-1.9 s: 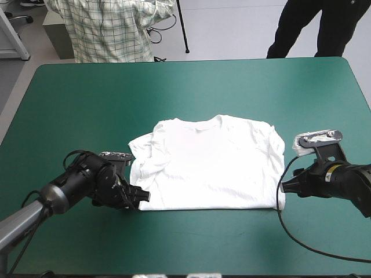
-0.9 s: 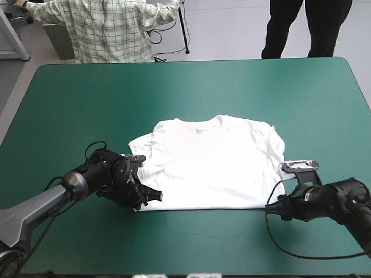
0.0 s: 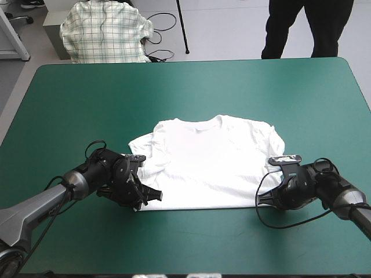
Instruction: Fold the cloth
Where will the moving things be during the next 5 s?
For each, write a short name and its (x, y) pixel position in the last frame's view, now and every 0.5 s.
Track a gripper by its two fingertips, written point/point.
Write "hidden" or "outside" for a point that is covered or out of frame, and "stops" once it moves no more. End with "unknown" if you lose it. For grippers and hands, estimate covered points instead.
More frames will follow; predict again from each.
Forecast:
white T-shirt: (209, 164) (209, 163) (210, 144) (210, 137) stops
left gripper: (137, 210)/(139, 206) (136, 207)/(139, 204) (138, 162)/(139, 159) (142, 125)/(143, 122) (144, 124)/(147, 115) (153, 130)/(159, 118) (183, 140)/(187, 135) (197, 143)/(199, 140) (204, 144)/(207, 141) (208, 144)/(210, 141) (208, 144)/(210, 141)
right gripper: (277, 207)/(275, 203) (277, 198)/(275, 195) (275, 160)/(275, 157) (266, 126)/(265, 123) (259, 122)/(257, 113) (291, 111)/(288, 94) (307, 102)/(305, 87) (298, 113)/(298, 98) (283, 128)/(287, 112) (274, 139)/(277, 121) (269, 140)/(270, 122)

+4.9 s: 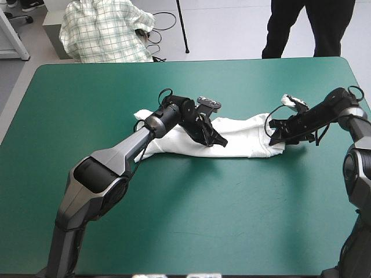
white T-shirt: (208, 138) (205, 132) (203, 129) (195, 131) (179, 135) (175, 137) (174, 137) (174, 137) (174, 137) (177, 137) (184, 138)
left gripper: (208, 144)/(210, 141) (208, 144)/(210, 141) (208, 144)/(210, 141) (173, 115)/(176, 112) (148, 102)/(150, 99) (143, 100)/(145, 97) (140, 100)/(141, 96) (139, 100)/(140, 97) (139, 100)/(140, 97) (136, 100)/(138, 97) (131, 100)/(132, 97)
right gripper: (270, 144)/(270, 125) (268, 122)/(269, 112) (266, 108)/(268, 104) (245, 108)/(247, 104) (177, 122)/(178, 118) (146, 128)/(152, 115) (178, 98)/(186, 84) (216, 118)/(223, 102) (210, 133)/(218, 119) (202, 138)/(209, 128) (213, 137)/(213, 134)

